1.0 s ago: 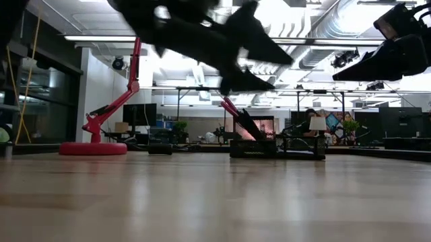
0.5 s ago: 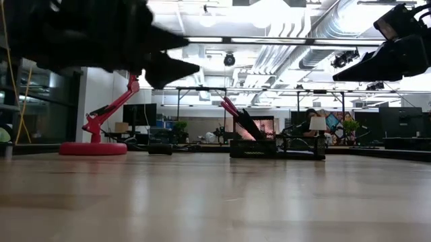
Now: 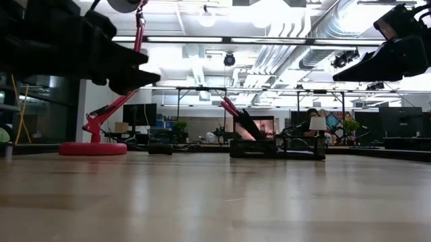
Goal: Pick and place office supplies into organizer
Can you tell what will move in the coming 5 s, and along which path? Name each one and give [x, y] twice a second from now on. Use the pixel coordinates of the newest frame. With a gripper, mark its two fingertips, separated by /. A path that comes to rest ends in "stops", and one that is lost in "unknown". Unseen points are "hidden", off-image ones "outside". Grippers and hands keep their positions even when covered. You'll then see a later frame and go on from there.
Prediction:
robot's left gripper: [162, 70]/[149, 53] [146, 71]/[136, 56] [132, 67]/[120, 50] [118, 61]/[105, 44] [116, 58]/[102, 40] [116, 58]/[102, 39] [116, 58]/[101, 39] stops
robot's right gripper: [337, 78]/[333, 79] [337, 78]/[333, 79] [337, 78]/[333, 79] [337, 78]/[333, 79] [337, 79]/[333, 79] [337, 79]/[333, 79] [332, 56]/[329, 66] [352, 32]/[339, 48] [365, 32]/[346, 48] [367, 40]/[347, 53] [367, 40]/[347, 53]

